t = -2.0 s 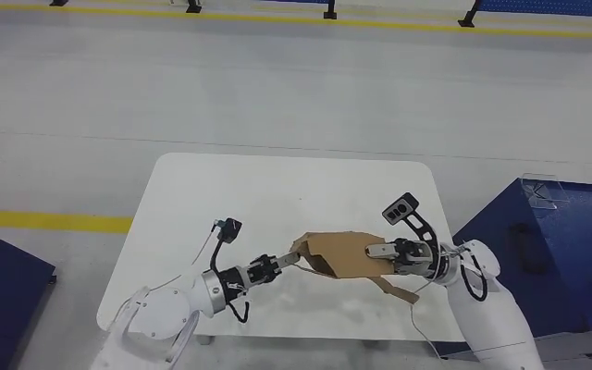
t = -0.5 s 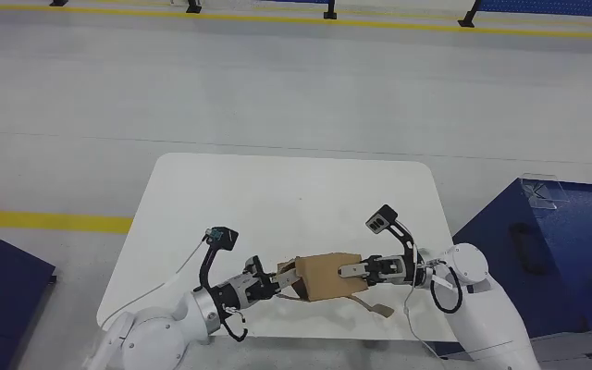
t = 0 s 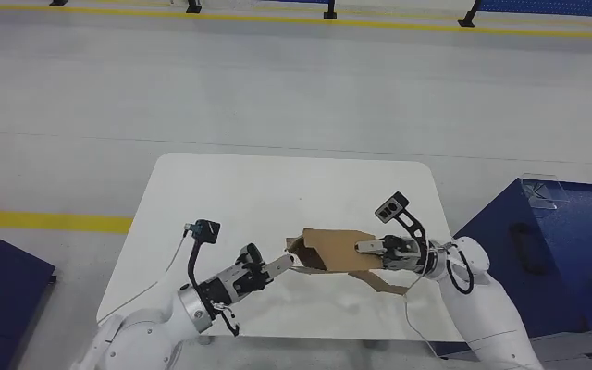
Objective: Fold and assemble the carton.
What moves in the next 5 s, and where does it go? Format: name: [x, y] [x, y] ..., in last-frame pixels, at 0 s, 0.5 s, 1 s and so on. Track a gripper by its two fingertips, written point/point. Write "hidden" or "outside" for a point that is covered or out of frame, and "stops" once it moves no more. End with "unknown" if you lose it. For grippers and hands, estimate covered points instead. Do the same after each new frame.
brown cardboard carton: [340, 254] [339, 260] [339, 274] [346, 274] [356, 259] [355, 262] [354, 265] [352, 268] [351, 276] stops
robot's left gripper: [263, 252]/[293, 259] [274, 270]/[305, 283] [286, 278]/[323, 289] [281, 258]/[310, 269] [272, 262]/[299, 272] [283, 267]/[315, 280] [278, 258]/[309, 269] [264, 250]/[289, 265] [267, 250]/[294, 257] [268, 253]/[292, 265] [281, 265]/[311, 281]
robot's right gripper: [354, 248]/[354, 248] [354, 251]/[354, 252] [352, 267]/[352, 268] [366, 239]/[366, 240] [371, 239]/[371, 240] [363, 253]/[362, 254] [363, 252]/[363, 253] [362, 247]/[362, 247] [361, 255]/[361, 255] [376, 239]/[376, 240] [363, 255]/[363, 256]

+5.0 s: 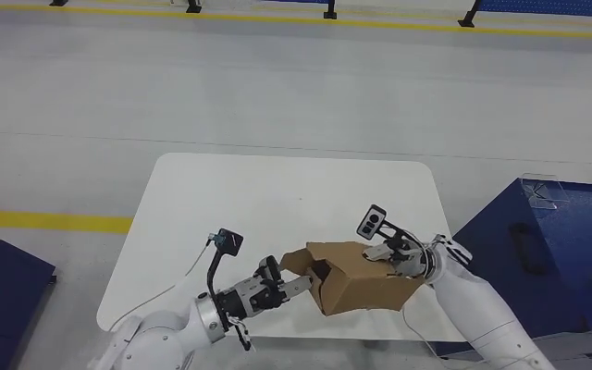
brown cardboard carton: [352, 277] [343, 276] [332, 275] [338, 279] [335, 265] [333, 250] [339, 262] [346, 273] [346, 281] stops
robot's left gripper: [281, 265]/[311, 281] [281, 262]/[315, 274] [270, 257]/[301, 263] [279, 259]/[313, 265] [277, 249]/[305, 260] [250, 236]/[269, 248] [243, 231]/[270, 238] [264, 247]/[292, 264] [279, 260]/[311, 278] [288, 269]/[326, 286] [273, 255]/[309, 267]
robot's right gripper: [363, 255]/[363, 256] [356, 261]/[356, 261] [342, 263]/[342, 263] [347, 266]/[346, 267] [353, 245]/[352, 245] [342, 224]/[342, 225] [343, 240]/[342, 241] [345, 246]/[345, 247] [343, 251]/[343, 252] [340, 260]/[340, 261] [347, 253]/[347, 254]

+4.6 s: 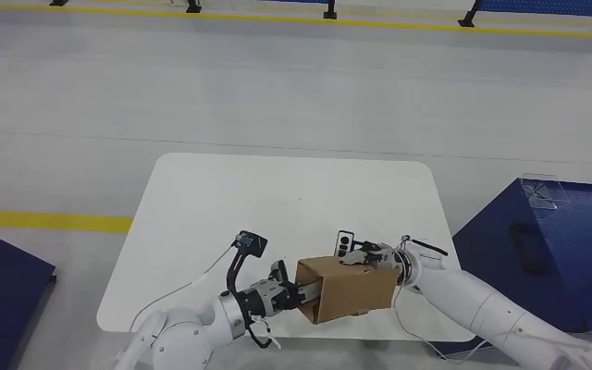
brown cardboard carton: [345, 290] [348, 283] [351, 277] [340, 214] [342, 255] [333, 274] [317, 272] stops
robot's left gripper: [290, 269]/[328, 285] [265, 251]/[299, 262] [248, 242]/[277, 251] [248, 242]/[277, 251] [248, 242]/[277, 251] [248, 242]/[277, 250] [248, 242]/[277, 251] [248, 242]/[277, 251] [248, 242]/[277, 251] [248, 242]/[277, 251] [265, 257]/[306, 272]
robot's right gripper: [340, 262]/[340, 262] [348, 251]/[348, 252] [348, 251]/[348, 252] [337, 198]/[337, 198] [357, 251]/[357, 251] [349, 280]/[349, 279] [338, 254]/[314, 253] [368, 174]/[367, 174] [396, 172]/[394, 175] [402, 160]/[388, 187] [369, 196]/[376, 243]

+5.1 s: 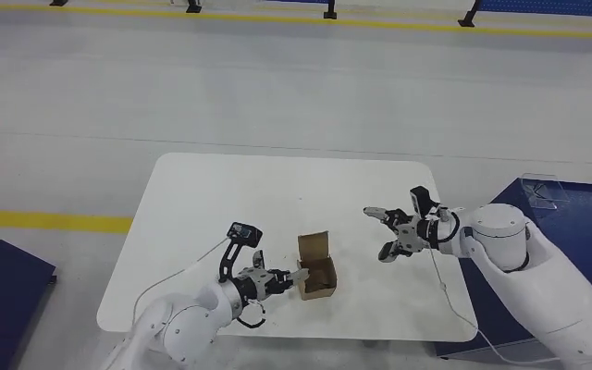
robot's left gripper: [267, 259]/[310, 273] [256, 260]/[304, 267] [245, 264]/[292, 269] [247, 265]/[295, 272] [258, 262]/[306, 271] [262, 261]/[310, 270] [264, 263]/[311, 272] [263, 266]/[310, 273] [253, 254]/[302, 257] [242, 238]/[289, 238] [258, 236]/[303, 238]
robot's right gripper: [365, 207]/[379, 254] [353, 212]/[369, 265] [340, 226]/[359, 276] [342, 237]/[375, 272] [339, 258]/[381, 285] [331, 262]/[373, 285] [324, 267]/[368, 286] [320, 267]/[365, 284] [317, 254]/[358, 275] [336, 304]/[378, 307] [334, 292]/[379, 299]

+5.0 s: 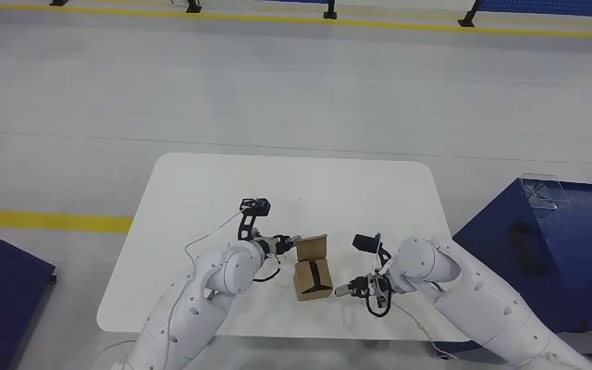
brown cardboard carton: [313, 273] [313, 272] [314, 270] [315, 270] [318, 272] [322, 274] stops
robot's left gripper: [258, 236]/[303, 238] [256, 244]/[302, 247] [256, 244]/[302, 247] [260, 247]/[306, 252] [263, 255]/[310, 264] [262, 255]/[311, 266] [279, 251]/[327, 266] [279, 253]/[327, 267] [276, 257]/[323, 269] stops
robot's right gripper: [334, 292]/[379, 299] [335, 291]/[378, 297] [327, 299]/[372, 303] [328, 279]/[373, 290] [337, 262]/[380, 279] [344, 258]/[386, 277] [336, 269]/[379, 286] [340, 260]/[378, 280] [336, 266]/[372, 284] [335, 267]/[371, 285] [341, 262]/[377, 283]

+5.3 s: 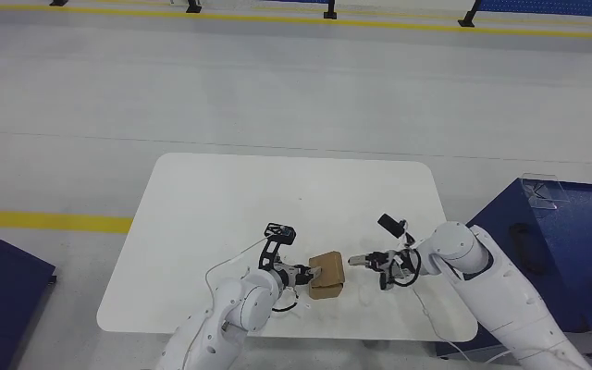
brown cardboard carton: [327, 276] [325, 276] [324, 276] [323, 276] [321, 276] [321, 275] [320, 275] [320, 275] [319, 275] [315, 274] [313, 273]
robot's left gripper: [277, 258]/[324, 270] [279, 258]/[325, 270] [282, 259]/[329, 271] [281, 259]/[328, 271] [279, 255]/[326, 266] [283, 244]/[331, 261] [298, 237]/[341, 268] [308, 257]/[322, 315] [301, 248]/[318, 298] stops
robot's right gripper: [348, 260]/[381, 282] [340, 267]/[374, 287] [337, 267]/[373, 287] [338, 263]/[375, 283] [333, 269]/[372, 288] [331, 266]/[369, 287] [333, 257]/[369, 280] [348, 243]/[378, 276] [336, 252]/[369, 281] [324, 256]/[359, 283] [323, 251]/[358, 279]

